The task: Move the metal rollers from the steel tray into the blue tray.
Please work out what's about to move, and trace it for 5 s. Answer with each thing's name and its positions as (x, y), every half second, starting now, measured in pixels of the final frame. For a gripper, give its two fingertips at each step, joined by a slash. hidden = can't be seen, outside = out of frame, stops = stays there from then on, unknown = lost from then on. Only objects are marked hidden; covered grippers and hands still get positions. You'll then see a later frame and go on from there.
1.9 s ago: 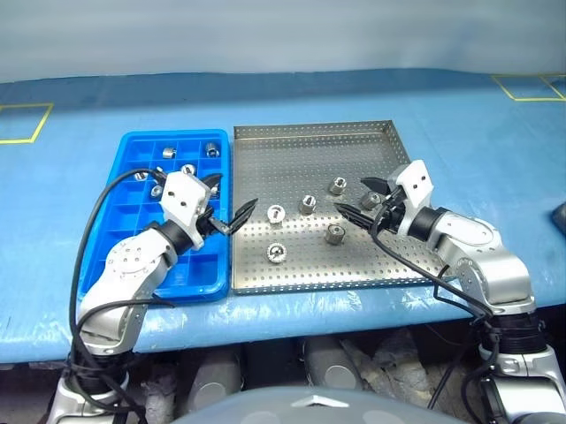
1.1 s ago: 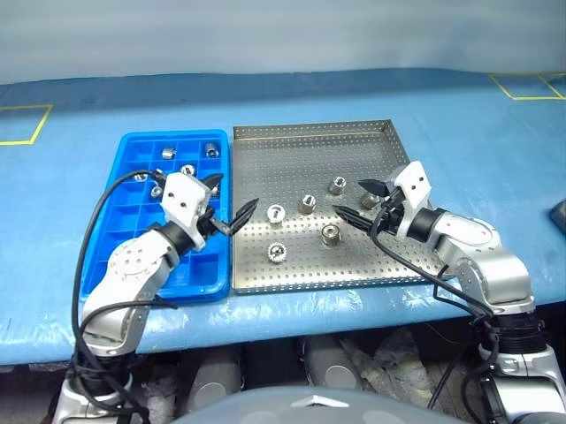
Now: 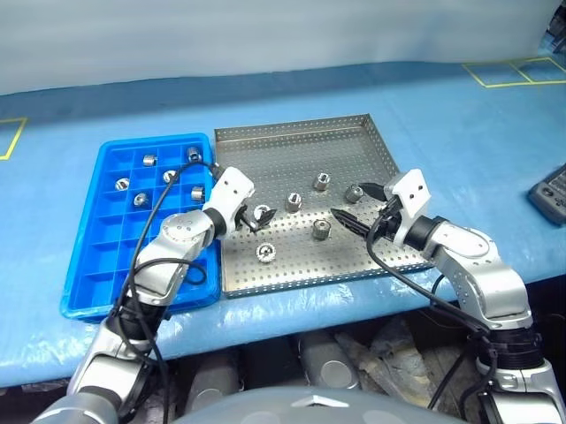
metal roller: (294, 202) (289, 201) (281, 200) (274, 199) (270, 198) (256, 194) (198, 201) (141, 209) (131, 210) hidden hidden
metal roller: (262, 214) (261, 216) hidden hidden hidden hidden hidden (287, 214) (287, 214) (287, 214) (276, 214)
metal roller: (266, 253) (263, 252) (257, 254) (252, 254) (250, 254) (252, 253) (268, 252) (283, 251) (287, 251) (287, 251) (278, 251)
metal roller: (354, 193) (349, 192) (340, 188) (333, 186) (330, 186) (333, 187) (355, 194) (377, 202) (381, 203) (381, 203) (369, 200)
metal roller: (322, 182) (317, 181) (308, 179) (301, 178) (298, 178) (301, 178) (323, 182) (345, 186) (349, 187) (349, 187) (338, 185)
metal roller: (321, 230) (318, 228) (311, 226) (305, 224) (302, 224) (301, 224) hidden hidden hidden hidden hidden
left gripper: (248, 189)/(277, 208) (271, 184)/(297, 202) (277, 189)/(299, 206) (274, 191)/(291, 201) (270, 190)/(284, 198) (255, 187)/(272, 195) (195, 194)/(212, 200) (134, 202)/(153, 205) (123, 203)/(141, 205) (117, 197)/(151, 197) (160, 191)/(196, 196)
right gripper: (330, 208)/(356, 184) (331, 209)/(357, 184) (331, 209)/(358, 185) (331, 209)/(359, 184) (330, 208)/(359, 184) (322, 210)/(349, 185) (291, 229)/(310, 195) (260, 248)/(271, 206) (255, 252)/(264, 207) (256, 249)/(265, 205) (272, 241)/(287, 201)

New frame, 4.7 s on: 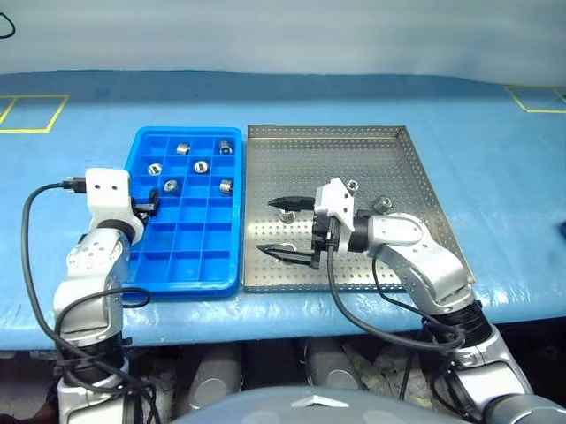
metal roller: hidden hidden (99, 243) (100, 243) (103, 241) (103, 241) hidden (148, 213) (151, 211) (139, 218) (109, 237)
metal roller: (287, 214) (269, 214) (254, 214) (254, 213) (259, 211) (243, 203) (169, 206) (124, 242) (132, 256) hidden hidden
metal roller: (287, 251) (272, 252) (260, 253) (260, 253) (262, 253) (263, 253) (276, 252) (292, 252) (294, 253) (286, 253) (266, 253)
metal roller: (382, 205) (361, 197) (344, 190) (345, 190) (347, 191) (347, 191) hidden (389, 208) (392, 210) (381, 206) (352, 193)
metal roller: (351, 188) (329, 184) (311, 180) (312, 180) (314, 180) (315, 180) (334, 185) (357, 191) (360, 193) (349, 190) (320, 182)
left gripper: (113, 189)/(155, 189) (191, 192)/(224, 201) (253, 196)/(277, 213) (250, 205)/(269, 220) (256, 207)/(269, 217) (239, 199)/(255, 208) (160, 201)/(185, 209) (110, 229)/(144, 234) (110, 221)/(159, 226) (168, 210)/(214, 222) (246, 224)/(273, 246)
right gripper: (256, 246)/(267, 203) (283, 238)/(300, 199) (303, 231)/(326, 194) (299, 227)/(322, 190) (298, 227)/(320, 191) (295, 231)/(315, 193) (277, 245)/(290, 207) (267, 253)/(276, 214) (268, 250)/(277, 211) (282, 243)/(297, 205) (308, 237)/(329, 202)

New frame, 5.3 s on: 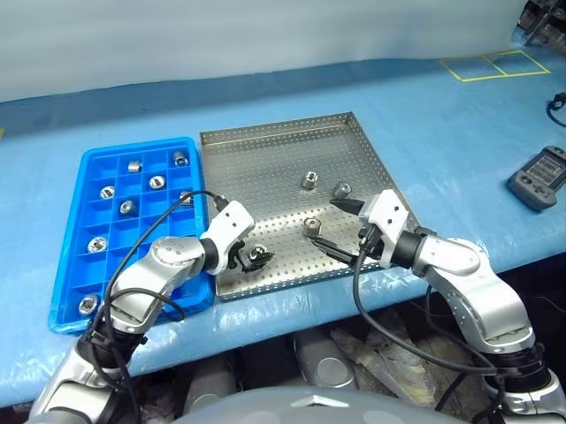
metal roller: (97, 245) (93, 248) (90, 250) (89, 251) (89, 251) hidden hidden hidden (134, 221) (120, 230) (113, 234)
metal roller: (88, 305) (85, 308) (82, 311) (81, 312) (81, 312) hidden hidden hidden hidden (111, 286) (105, 291)
metal roller: (258, 254) (255, 254) (246, 243) (241, 237) (236, 229) (189, 217) (154, 230) hidden (157, 241) (145, 249) (139, 253)
metal roller: (342, 190) (337, 189) (335, 188) (334, 188) (334, 188) (343, 190) (369, 200) (376, 202) hidden (365, 196) (360, 196)
metal roller: (310, 180) (305, 180) (303, 180) (302, 179) (302, 179) (312, 181) (337, 186) hidden (347, 188) (333, 185) (326, 183)
metal roller: (311, 227) (308, 227) (306, 226) (306, 226) (306, 226) (313, 228) hidden hidden (341, 236) (331, 232) (325, 231)
left gripper: (250, 236)/(274, 254) (252, 246)/(269, 259) (244, 235)/(261, 246) (241, 229)/(257, 239) (238, 218)/(254, 230) (188, 206)/(206, 216) (149, 219)/(170, 227) (150, 204)/(182, 214) (230, 192)/(259, 214) (260, 201)/(283, 227) (262, 201)/(286, 226)
right gripper: (308, 237)/(329, 201) (304, 236)/(325, 201) (300, 235)/(322, 200) (298, 234)/(319, 199) (297, 234)/(318, 199) (276, 245)/(293, 204) (258, 259)/(268, 214) (262, 242)/(277, 200) (320, 178)/(352, 159) (345, 193)/(363, 178) (347, 199)/(363, 185)

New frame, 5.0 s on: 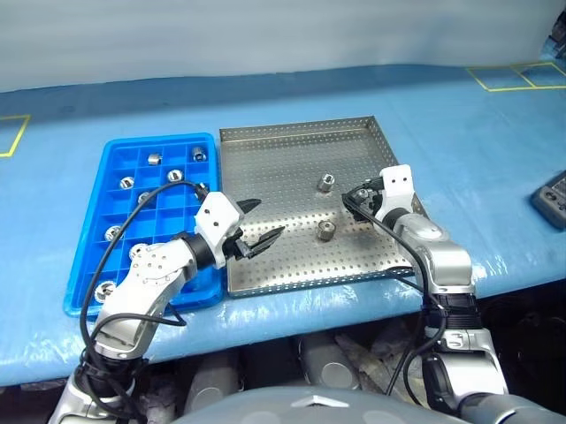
metal roller: (113, 234) (113, 234) (116, 232) (124, 226) (136, 219) (150, 211) (153, 208) (155, 206) (137, 216) (126, 222) (126, 222)
metal roller: (105, 291) (105, 291) (105, 291) hidden hidden (134, 263) hidden hidden (117, 272) (111, 278) (112, 278)
metal roller: (139, 253) (138, 253) (141, 252) (148, 247) (158, 240) (170, 233) (171, 230) (174, 228) hidden (145, 244) (146, 242)
metal roller: (360, 196) (357, 195) (335, 192) (280, 187) (227, 182) (198, 208) (202, 201) (205, 206) hidden (181, 217) (183, 216)
metal roller: (326, 183) (326, 183) (330, 184) (338, 185) (349, 189) (363, 194) (365, 196) (367, 197) hidden (339, 185) (339, 185)
metal roller: (325, 231) (325, 231) (328, 232) (333, 234) (337, 237) (356, 243) (357, 244) hidden (339, 238) (333, 236) (333, 236)
left gripper: (262, 201)/(286, 226) (260, 201)/(284, 227) (238, 205)/(264, 228) (184, 213)/(216, 232) (137, 224)/(175, 239) (136, 233)/(173, 247) (146, 232)/(181, 247) (168, 217)/(203, 233) (211, 181)/(244, 196) (235, 177)/(264, 196) (237, 184)/(264, 204)
right gripper: (347, 199)/(363, 185) (345, 198)/(359, 184) (323, 197)/(336, 182) (268, 193)/(281, 177) (215, 190)/(227, 173) (188, 217)/(199, 200) (194, 210)/(204, 192) (200, 183)/(214, 162) (285, 172)/(308, 159) (312, 176)/(336, 167) (317, 181)/(337, 171)

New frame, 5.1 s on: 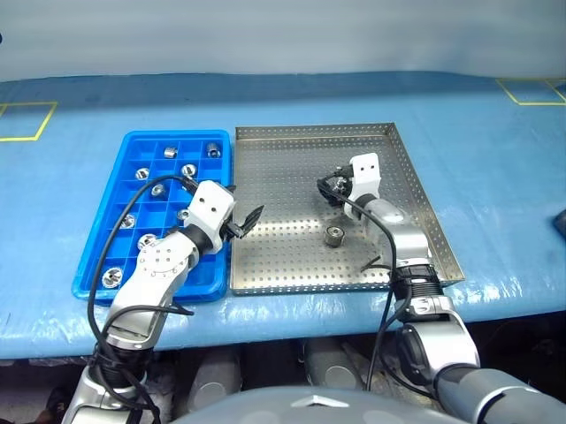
metal roller: (126, 222) (126, 222) hidden (143, 212) (145, 211) (147, 210) (147, 209) (137, 215) (122, 224) stops
metal roller: (112, 277) (112, 277) hidden (127, 266) (129, 263) (131, 262) (131, 261) hidden (108, 280) stops
metal roller: (147, 242) (147, 242) hidden (163, 233) (164, 232) (166, 232) (166, 231) (158, 236) (144, 245) stops
metal roller: (184, 216) (184, 216) (187, 215) (197, 211) (202, 210) hidden hidden (188, 215) (175, 219) (177, 218) (180, 217)
metal roller: (340, 185) (340, 186) (294, 181) (226, 228) (187, 256) (178, 249) (186, 259) (187, 261) hidden hidden hidden
metal roller: (333, 236) (333, 236) (336, 237) (345, 239) (349, 241) (350, 242) (350, 242) hidden (331, 234) (330, 234) (325, 227)
left gripper: (236, 185)/(264, 205) (236, 185)/(264, 206) (184, 194)/(216, 214) (113, 222)/(152, 234) (121, 236)/(159, 248) (127, 240)/(165, 251) (145, 225)/(181, 240) (201, 204)/(232, 225) (258, 206)/(284, 229) (258, 209)/(284, 232) (246, 211)/(273, 233)
right gripper: (318, 182)/(337, 171) (325, 187)/(338, 175) (277, 187)/(292, 172) (212, 241)/(223, 218) (176, 272)/(185, 245) (168, 263)/(178, 238) (183, 246)/(195, 213) (244, 214)/(262, 185) (299, 221)/(324, 202) (310, 231)/(333, 217) (310, 229)/(328, 216)

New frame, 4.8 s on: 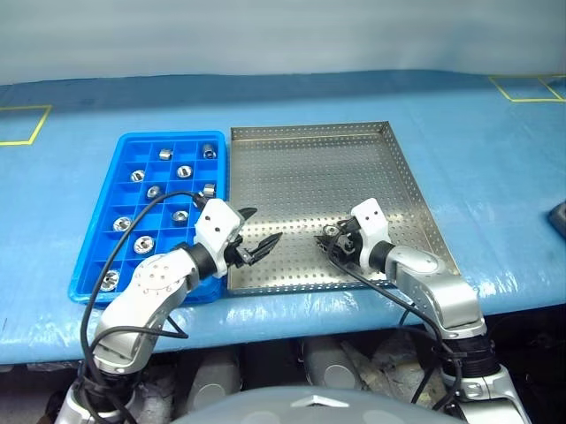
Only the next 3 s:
metal roller: (122, 224) (121, 224) (137, 215) (149, 208) (149, 209) (126, 223) (113, 230)
metal roller: (144, 245) (143, 245) (157, 237) (168, 230) hidden hidden (136, 250)
metal roller: (180, 217) hidden (204, 209) (205, 209) (205, 209) (184, 216) (173, 221)
metal roller: hidden hidden (188, 263) (191, 263) (191, 263) (175, 274) hidden
metal roller: (331, 234) (317, 215) (259, 216) (225, 226) (223, 231) hidden hidden
left gripper: (257, 209)/(283, 232) (230, 213)/(257, 234) (187, 223)/(217, 241) (170, 230)/(202, 246) (195, 208)/(227, 226) (235, 184)/(264, 204) (229, 188)/(261, 210)
right gripper: (315, 237)/(334, 223) (302, 218)/(319, 205) (246, 224)/(258, 205) (212, 233)/(222, 210) (248, 203)/(265, 182) (315, 204)/(342, 184) (310, 197)/(337, 176)

